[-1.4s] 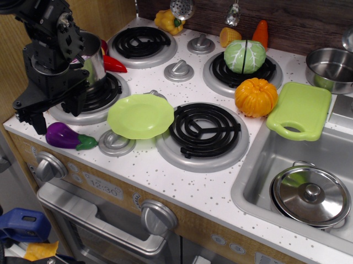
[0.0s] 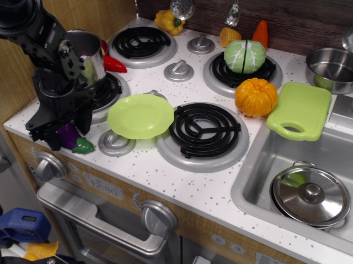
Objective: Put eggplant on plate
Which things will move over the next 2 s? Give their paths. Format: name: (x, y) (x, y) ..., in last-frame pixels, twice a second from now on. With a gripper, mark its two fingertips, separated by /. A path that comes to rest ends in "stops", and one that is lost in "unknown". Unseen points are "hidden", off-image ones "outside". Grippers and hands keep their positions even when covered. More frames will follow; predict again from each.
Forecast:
purple toy eggplant: (70, 137) (66, 138) (75, 111) (115, 106) (135, 105)
black robot gripper: (56, 150)/(85, 133) (51, 150)/(79, 135) (59, 123)/(86, 108) (99, 116)/(124, 102) (121, 113)/(147, 96)

